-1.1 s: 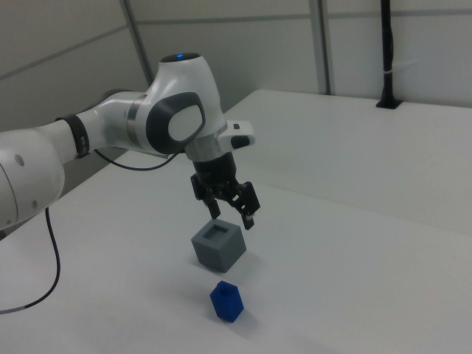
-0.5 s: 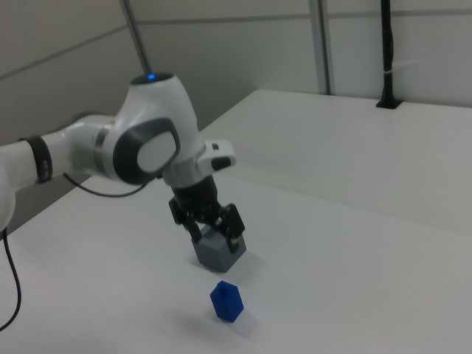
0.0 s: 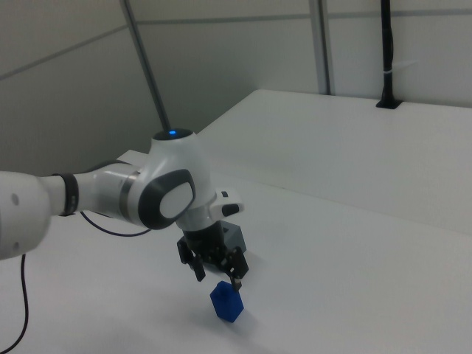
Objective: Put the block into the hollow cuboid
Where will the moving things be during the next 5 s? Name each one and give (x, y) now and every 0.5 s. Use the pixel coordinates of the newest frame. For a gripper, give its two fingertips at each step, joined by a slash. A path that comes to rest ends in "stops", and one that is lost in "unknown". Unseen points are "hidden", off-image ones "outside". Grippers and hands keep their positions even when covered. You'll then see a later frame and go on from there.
blue block: (227, 302) (227, 291) (227, 280) (232, 235) (226, 222) (218, 218) (214, 220) (215, 224) (215, 229) stops
gripper: (237, 288)/(204, 279) (237, 301)/(211, 294) (234, 280)/(217, 275) (237, 229)/(221, 222) (230, 207)/(217, 199) (219, 214)/(205, 207) (216, 224)/(203, 217) (216, 226)/(200, 218) (226, 219)/(198, 209) (248, 223)/(216, 212) (250, 224)/(219, 213)

